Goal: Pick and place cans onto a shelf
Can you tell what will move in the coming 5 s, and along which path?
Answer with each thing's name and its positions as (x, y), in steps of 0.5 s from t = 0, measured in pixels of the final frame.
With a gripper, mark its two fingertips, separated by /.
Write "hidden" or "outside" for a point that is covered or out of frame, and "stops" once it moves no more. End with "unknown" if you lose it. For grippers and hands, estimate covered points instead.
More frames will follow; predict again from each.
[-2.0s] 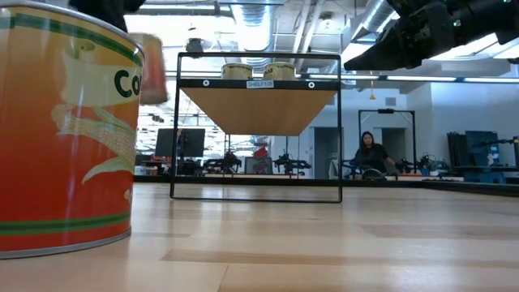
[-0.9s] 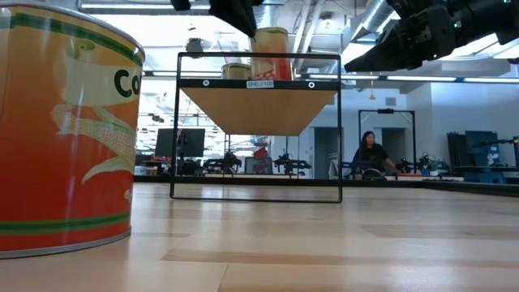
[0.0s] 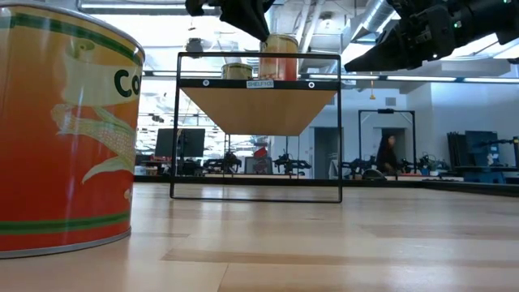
robot's left gripper: (267, 39)/(265, 39) (271, 25)/(268, 26) (242, 29)/(242, 29) (256, 63)/(256, 63) (262, 62)/(262, 62) (266, 58)/(266, 58) (249, 23)/(249, 23) outside (230, 0)/(230, 0) stops
robot's right gripper: (347, 67)/(347, 67) (347, 68)/(347, 68) (346, 58)/(345, 58) (310, 51)/(310, 51) (306, 52)/(306, 52) (305, 53)/(305, 53) (305, 41)/(305, 41) (281, 58)/(281, 58) (279, 61)/(279, 61) (279, 63)/(279, 63) (280, 55)/(280, 55)

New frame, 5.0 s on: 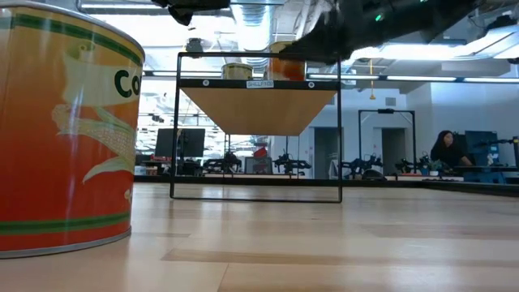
orange corn can: (58, 131) (58, 131) (58, 131) (58, 131) (61, 131) (64, 133) (67, 134) (91, 142) (75, 28) hidden hidden
robot's left gripper: (229, 1)/(229, 1) outside outside (58, 1)/outside outside (58, 3)/outside (51, 36)/outside (63, 81)/(58, 80) outside outside (222, 9)/(222, 9)
robot's right gripper: (280, 55)/(280, 55) (330, 10)/(330, 11) (344, 23)/(343, 23) (341, 31)/(341, 31) (341, 32)/(341, 32) (341, 33)/(341, 33) (341, 31)/(341, 31) (342, 32)/(341, 32) (342, 33)/(341, 33) stops

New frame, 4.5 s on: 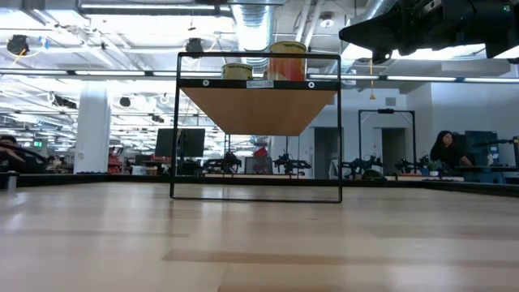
robot's left gripper: outside (222, 9)/(222, 9) (229, 35)/(229, 35) (238, 48)/(238, 48) (237, 49)/(237, 49) (233, 51)/(232, 50) (234, 48)/(233, 48) (235, 45)/(233, 44) (235, 45)/(233, 43) (224, 4)/(221, 1) (192, 11)/(188, 7)

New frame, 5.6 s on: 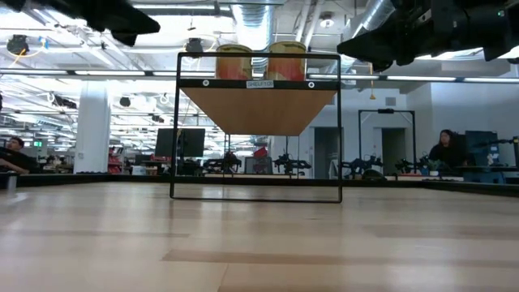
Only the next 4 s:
robot's left gripper: (159, 27)/(158, 26) (145, 56)/(145, 56) (137, 60)/(137, 60) (139, 70)/(139, 70) (138, 69)/(138, 69) (142, 73)/(142, 73) stops
robot's right gripper: (339, 47)/(339, 48) (338, 55)/(338, 55) (366, 71)/(366, 71) (393, 89)/(393, 89) (394, 98)/(394, 98) stops

